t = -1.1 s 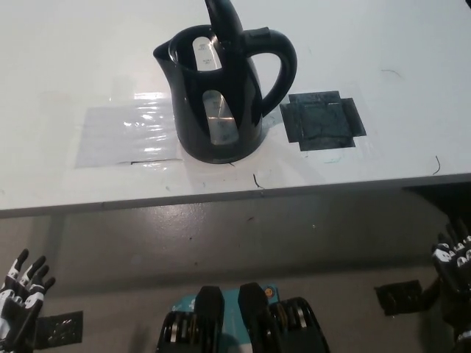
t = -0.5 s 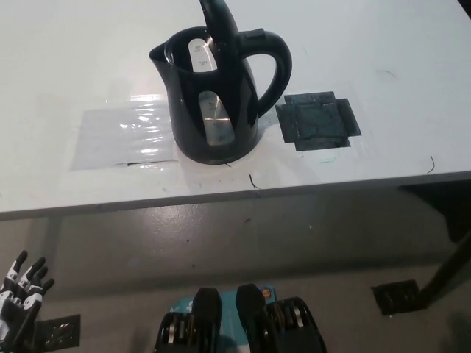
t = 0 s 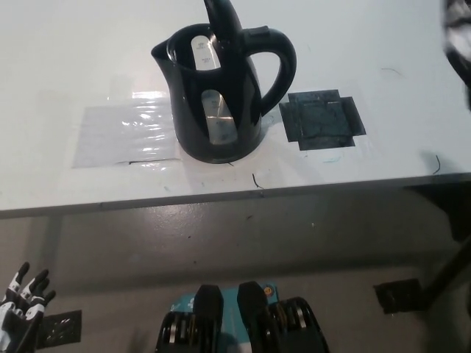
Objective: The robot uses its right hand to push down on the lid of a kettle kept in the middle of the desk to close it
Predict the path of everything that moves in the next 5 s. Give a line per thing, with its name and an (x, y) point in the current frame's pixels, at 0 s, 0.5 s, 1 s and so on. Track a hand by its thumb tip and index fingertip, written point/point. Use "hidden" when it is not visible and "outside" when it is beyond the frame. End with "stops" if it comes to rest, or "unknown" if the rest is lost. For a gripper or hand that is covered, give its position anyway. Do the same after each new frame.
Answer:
black kettle lid: (224, 16) (224, 16) (224, 16) (224, 16) (224, 16) (210, 17) (188, 43) (202, 44) stops
left robot hand: (54, 293)/(27, 265) (68, 321)/(42, 296) (71, 323)/(45, 308) (63, 324)/(39, 324) (70, 323)/(50, 331) (71, 346)/(51, 336) (86, 333)/(62, 328) (81, 337)/(58, 324) stops
right robot hand: outside outside outside outside outside outside (169, 0)/(196, 0) (124, 21)/(153, 0) (116, 29)/(146, 0) (132, 10)/(169, 0) (212, 40)/(250, 13)

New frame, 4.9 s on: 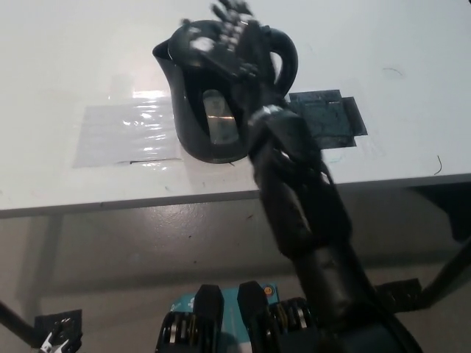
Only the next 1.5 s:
left robot hand: (79, 339)/(60, 325) (80, 336)/(60, 324) (62, 329)/(40, 324) (45, 325)/(26, 316)
right robot hand: (185, 21)/(224, 0) (319, 113)/(353, 63) (413, 207)/(443, 149) (415, 254)/(435, 212)

